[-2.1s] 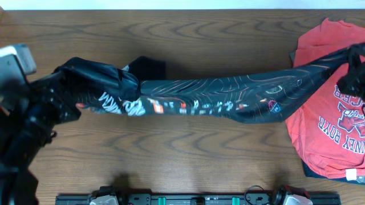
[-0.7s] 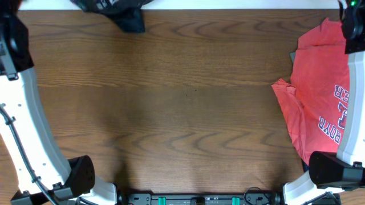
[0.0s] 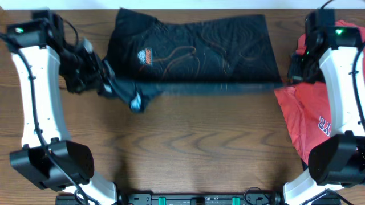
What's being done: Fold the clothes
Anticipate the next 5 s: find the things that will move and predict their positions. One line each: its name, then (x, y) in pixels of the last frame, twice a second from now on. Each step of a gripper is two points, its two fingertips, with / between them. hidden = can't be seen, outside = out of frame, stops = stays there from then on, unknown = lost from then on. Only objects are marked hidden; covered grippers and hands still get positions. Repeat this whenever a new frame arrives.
black patterned jersey: (185, 58) (189, 83) (188, 83) (185, 72) stops
red printed T-shirt: (331, 100) (332, 100) (332, 100) (332, 100) (332, 100) (332, 100) (332, 100) (332, 100) (332, 100) (334, 101) (341, 102)
robot's left gripper: (108, 89)/(109, 89) (120, 137)/(120, 137) (113, 139)/(113, 139) (108, 104)/(109, 104) (110, 91)/(110, 90) (108, 83)/(110, 81) (105, 103)/(119, 93) (102, 110)/(118, 99) stops
robot's right gripper: (302, 83)/(302, 83) (293, 123)/(293, 123) (292, 118)/(292, 118) (284, 89)/(284, 89) (281, 70)/(281, 70) (272, 65)/(274, 66) (265, 70)/(272, 73) (275, 89)/(281, 92) (290, 93)/(290, 93) (292, 98)/(293, 98) (323, 103)/(326, 106)

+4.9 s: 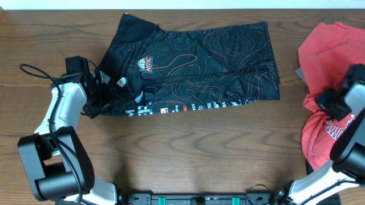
black patterned jersey: (185, 70) (185, 70) (185, 70) (185, 70) (185, 70) (185, 70) (186, 73) (197, 86) (199, 89) stops
robot's left gripper: (102, 111)/(117, 100) (100, 114)/(119, 101) (95, 111)/(113, 100) (106, 113)/(107, 112) (107, 112)/(107, 112) (104, 110)/(109, 107) (107, 116)/(108, 116) (97, 142)/(97, 141) (100, 116)/(108, 110) (112, 64)/(134, 59) (119, 44)/(139, 42)
robot's right gripper: (326, 107)/(328, 109) (290, 85)/(300, 91) (280, 86)/(292, 91) (278, 87)/(291, 91) (268, 90)/(281, 94) (267, 90)/(275, 93) (276, 100)/(276, 100) (292, 121)/(292, 121) (284, 117)/(302, 124) (274, 93)/(294, 100) (269, 93)/(289, 99)

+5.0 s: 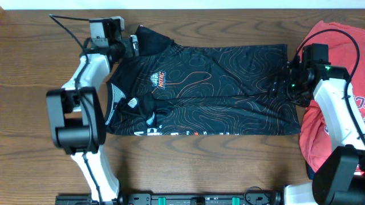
black patterned jersey: (199, 89) (199, 89) (199, 89) (200, 90) (201, 92) (201, 92) (201, 92) (201, 95) (202, 102) (202, 110) (202, 113)
robot's left gripper: (119, 44)/(139, 42) (130, 40)/(148, 39) (136, 42)/(146, 42) (146, 49)/(146, 49) (145, 51)/(145, 50) (145, 56)/(146, 56) (145, 56)/(146, 56) (143, 65)/(143, 65) (135, 72)/(136, 72) (127, 98)/(128, 98) (125, 108)/(125, 107)
robot's right gripper: (269, 93)/(289, 99) (269, 93)/(289, 99) (269, 91)/(289, 97) (269, 87)/(289, 93) (269, 49)/(293, 54) (265, 45)/(288, 49) (271, 46)/(285, 50) (279, 56)/(279, 56) (289, 64)/(289, 64) (297, 99)/(297, 99) (303, 104)/(306, 105)

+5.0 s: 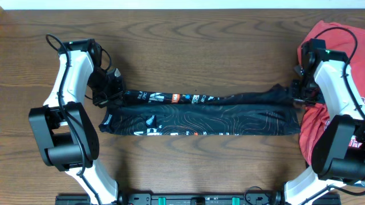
robot's left gripper: (125, 108)/(125, 107) (117, 118)/(131, 111) (120, 113)/(135, 107) stops
robot's right gripper: (303, 104)/(306, 105) (305, 108)/(319, 111) (284, 107)/(305, 111) (277, 115)/(294, 117) (279, 118)/(294, 122) (279, 120)/(293, 125) (279, 126)/(282, 126) (292, 120)/(292, 120) (291, 122)/(304, 127) (286, 109)/(306, 116) (283, 109)/(303, 115)

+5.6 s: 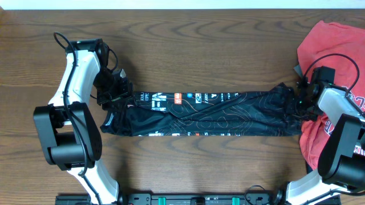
black patterned jersey: (202, 113) (202, 113) (191, 114) (180, 114) (176, 114) stops
robot's right gripper: (287, 112)/(293, 114) (287, 112)/(287, 112) (267, 100)/(267, 100) (217, 104)/(217, 104) (205, 108)/(205, 108) (190, 113)/(200, 111) (206, 113)/(216, 111) (207, 119)/(214, 117) (202, 122)/(203, 122) (185, 132)/(196, 126) (203, 109)/(219, 104)

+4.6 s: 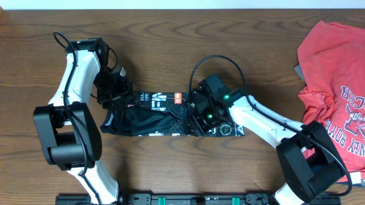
robot's left gripper: (121, 109)/(136, 104) (112, 107)/(134, 101) (107, 109)/(130, 107) (106, 115)/(129, 112) (121, 114)/(124, 113) (103, 105)/(103, 105) (110, 99)/(111, 98) (162, 104)/(163, 104) (182, 102)/(184, 101) (174, 98)/(186, 96) (130, 81)/(143, 76)
robot's right gripper: (186, 131)/(198, 125) (210, 109)/(227, 105) (220, 109)/(241, 106) (223, 108)/(244, 106) (223, 108)/(244, 106) (231, 106)/(251, 106) (241, 104)/(262, 105) (241, 105)/(263, 106) (241, 106)/(263, 108) (230, 106)/(250, 104) (177, 112)/(190, 102)

